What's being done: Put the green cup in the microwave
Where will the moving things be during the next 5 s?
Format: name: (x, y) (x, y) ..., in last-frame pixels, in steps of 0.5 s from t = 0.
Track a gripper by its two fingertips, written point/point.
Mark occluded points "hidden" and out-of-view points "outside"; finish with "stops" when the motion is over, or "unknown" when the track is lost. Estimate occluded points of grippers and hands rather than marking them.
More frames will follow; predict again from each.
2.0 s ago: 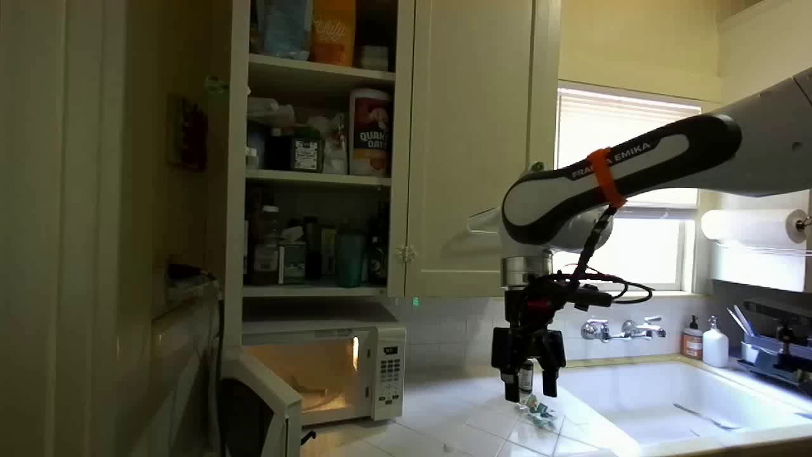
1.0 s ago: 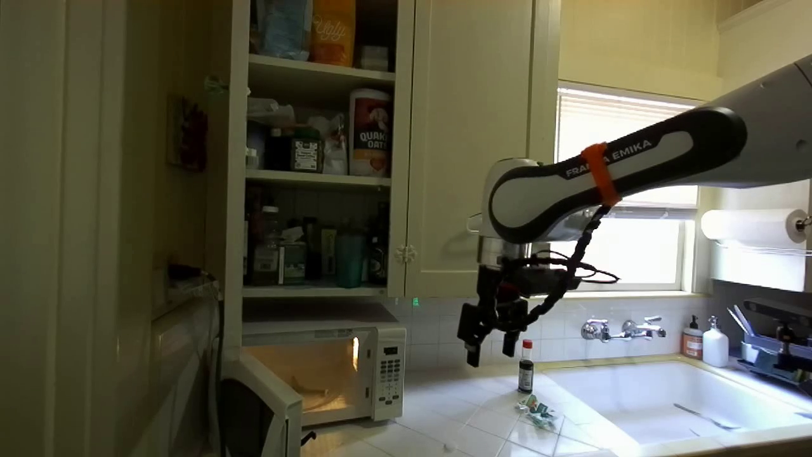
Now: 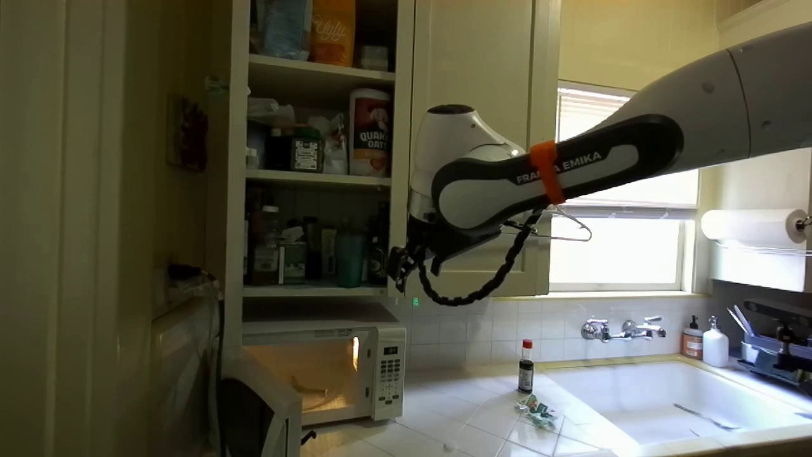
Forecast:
gripper: (434, 273)/(402, 289) (415, 246)/(382, 255) (379, 234)/(347, 242) (375, 231)/(342, 240) (374, 253)/(340, 262) (376, 258)/(343, 264) (378, 238)/(345, 240) (373, 254)/(340, 256) (369, 267)/(337, 270) stops

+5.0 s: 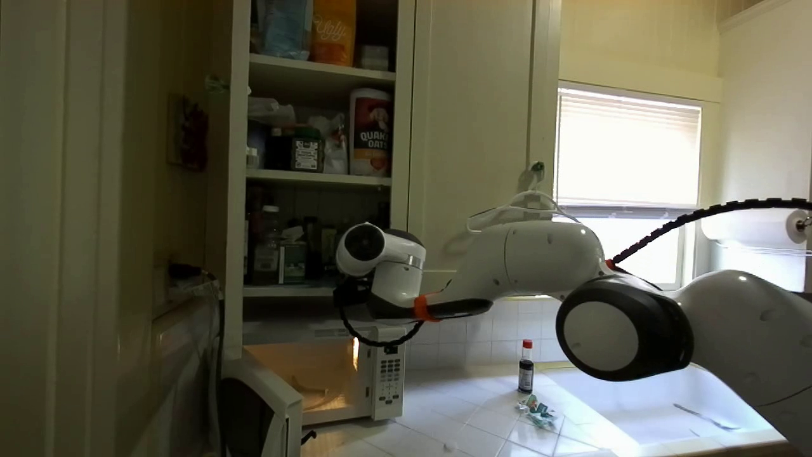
green plastic cup: hidden hidden hidden (338, 271) (341, 302) (369, 342) (391, 377) (375, 376) (356, 375) (339, 375) (325, 376)
gripper: (363, 268)/(334, 273) (359, 268)/(333, 273) (343, 270)/(317, 276) (351, 278)/(324, 285) (360, 309)/(333, 321) (375, 390)/(346, 408) (414, 377)/(387, 392) (397, 373)/(371, 389) (373, 376)/(347, 393) (371, 378)/(345, 394) (351, 385)/(324, 401)

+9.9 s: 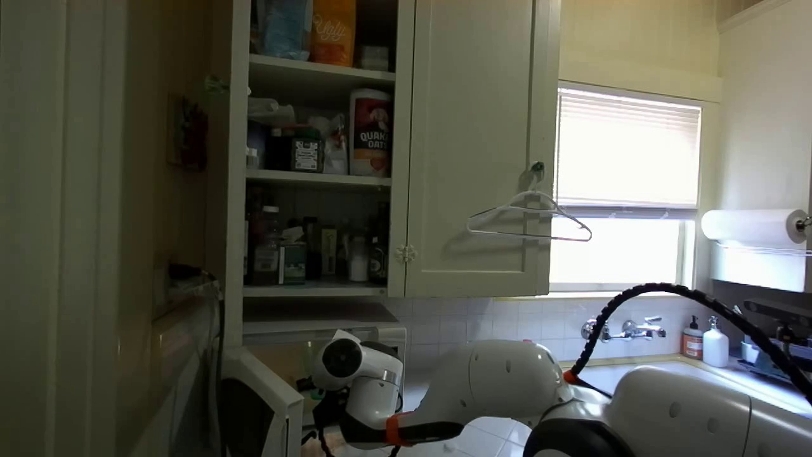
white microwave door: (260, 415) (260, 415) (260, 415) (260, 415) (260, 415) (257, 416) (253, 417) (251, 418) (251, 418) (248, 418) (242, 420)
gripper: (336, 374)/(310, 384) (326, 381)/(299, 392) (323, 382)/(291, 397) (319, 384)/(287, 400) (318, 392)/(284, 407) (312, 400)/(276, 416) (321, 400)/(287, 421) (333, 396)/(301, 418) (357, 408)/(323, 430) (364, 408)/(330, 428) (354, 410)/(319, 431)

